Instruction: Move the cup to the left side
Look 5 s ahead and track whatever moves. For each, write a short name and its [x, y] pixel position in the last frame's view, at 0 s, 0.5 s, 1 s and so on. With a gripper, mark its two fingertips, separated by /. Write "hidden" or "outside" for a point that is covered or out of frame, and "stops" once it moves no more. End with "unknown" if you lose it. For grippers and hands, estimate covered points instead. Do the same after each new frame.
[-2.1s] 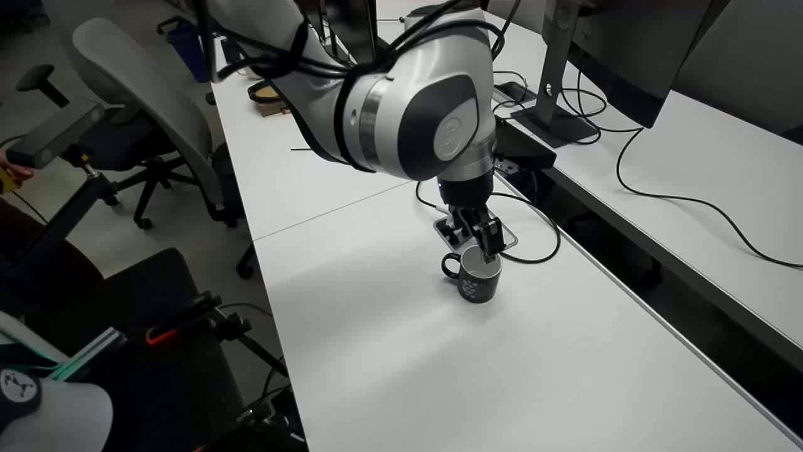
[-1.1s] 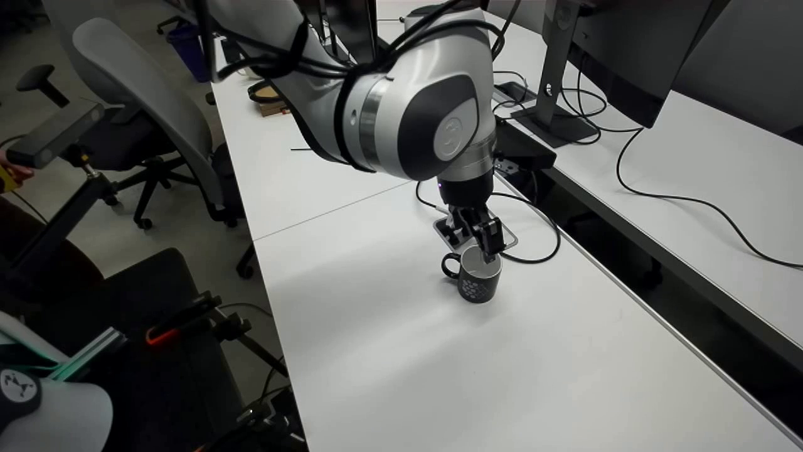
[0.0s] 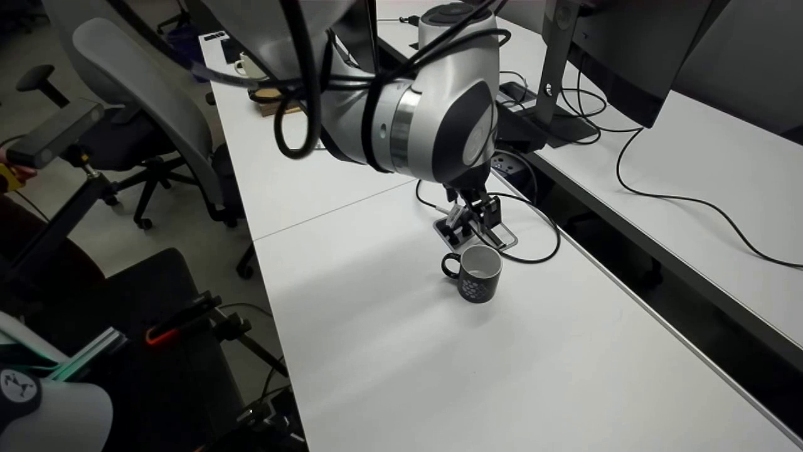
gripper: [454, 203]/[483, 232] [459, 206]/[487, 235] [454, 208]/[483, 236] [462, 219]/[490, 247] [460, 228]/[488, 255] [449, 228]/[475, 255] [449, 232]/[474, 261] [450, 232]/[474, 260] [452, 235]/[475, 263] [461, 248]/[472, 262] [470, 255]/[472, 258]

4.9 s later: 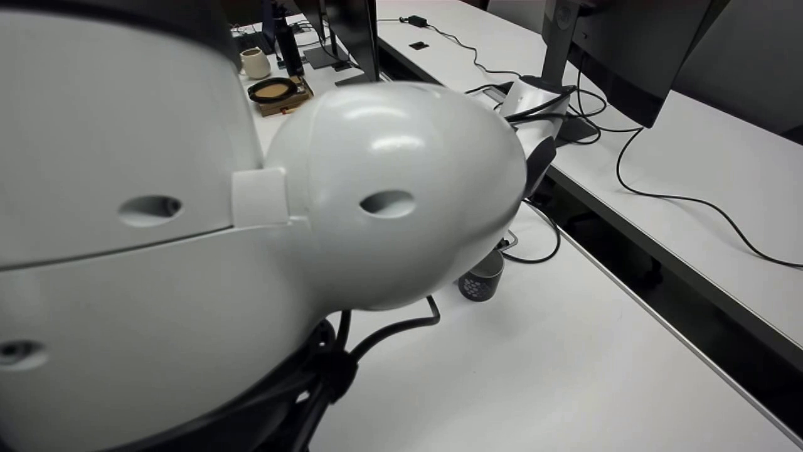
dark patterned mug: [477, 272] [486, 271] [513, 261] [502, 234] [471, 219] [444, 214] [417, 210] [382, 217] [351, 240] stops
gripper: [470, 255]/[472, 258] [477, 253]/[479, 256] [505, 241]/[508, 244] [484, 218]/[488, 220] [451, 210]/[455, 210] [446, 212]/[450, 212] [422, 206]/[426, 207] [361, 211]/[364, 210] [331, 237]/[334, 237] [336, 236]/[340, 236] [339, 233]/[346, 232]

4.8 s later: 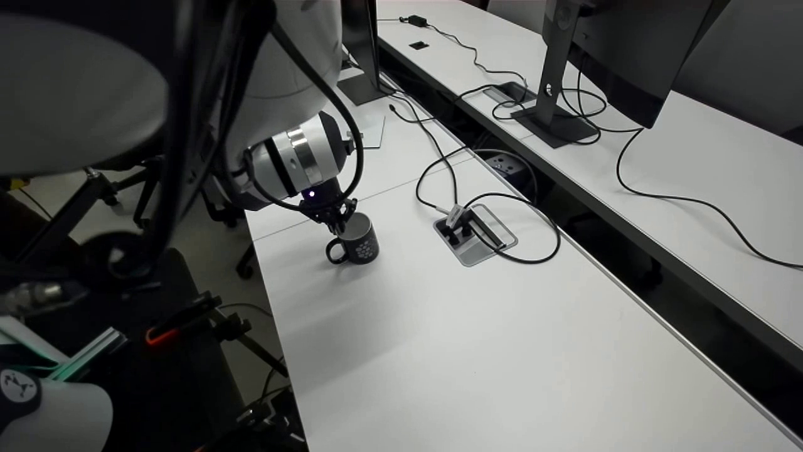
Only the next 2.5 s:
gripper: [339, 233]/[343, 233] [335, 235]/[354, 234] [340, 216]/[376, 214] [362, 190]/[399, 182] [400, 161]/[439, 156] [410, 157]/[446, 163]

